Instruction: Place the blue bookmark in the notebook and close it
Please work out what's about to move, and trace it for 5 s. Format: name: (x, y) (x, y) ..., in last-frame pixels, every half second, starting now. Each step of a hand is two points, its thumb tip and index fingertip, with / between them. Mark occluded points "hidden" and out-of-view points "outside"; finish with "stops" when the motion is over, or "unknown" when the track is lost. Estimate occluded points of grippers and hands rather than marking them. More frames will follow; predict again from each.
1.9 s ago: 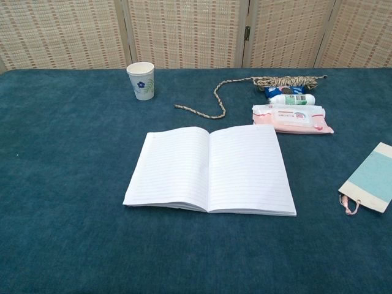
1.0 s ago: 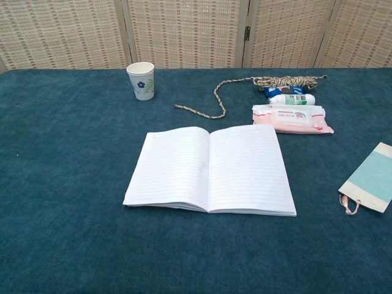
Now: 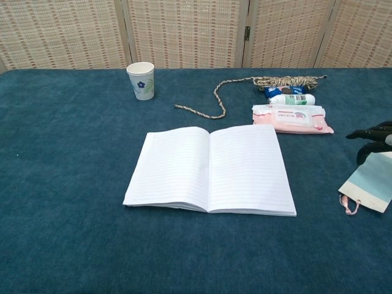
blue bookmark with pink tassel: (379, 176) (379, 176) (379, 176) (375, 171) (349, 155) (295, 150) (264, 167) (261, 174) (246, 173) (242, 171) (242, 170)
right robot hand: (391, 186)/(360, 165) (389, 189)/(352, 169) (389, 194)/(350, 173) (386, 195)/(350, 171) (362, 180)/(325, 153) (316, 172)/(273, 147) (288, 183)/(241, 164) (283, 184)/(239, 172) (266, 181)/(225, 172) (262, 180)/(222, 171) (262, 179)/(223, 170)

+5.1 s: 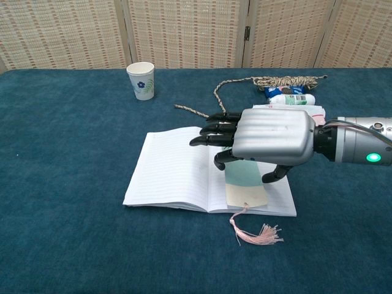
right robot hand: (262, 179)/(223, 170) (267, 175)/(215, 156) (276, 164)/(214, 122) outside outside outside outside outside outside outside outside
left robot hand: outside outside outside outside (16, 211)/(35, 154) (57, 228)/(87, 182) (99, 221)/(122, 182) (133, 215)/(152, 180) (151, 213)/(168, 178) (155, 204)/(167, 171) (151, 192)/(161, 157)

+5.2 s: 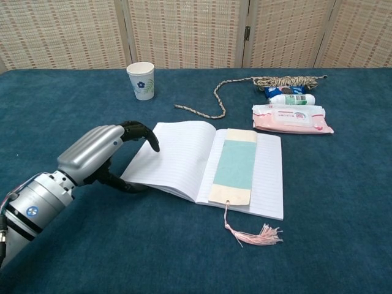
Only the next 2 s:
lined notebook: (208, 165) (210, 159) (219, 156) (236, 163) (239, 170)
left robot hand: (149, 187)/(158, 151) (151, 164)/(163, 122) (165, 148)/(176, 103) (203, 162)/(215, 115) (223, 185)/(241, 135)

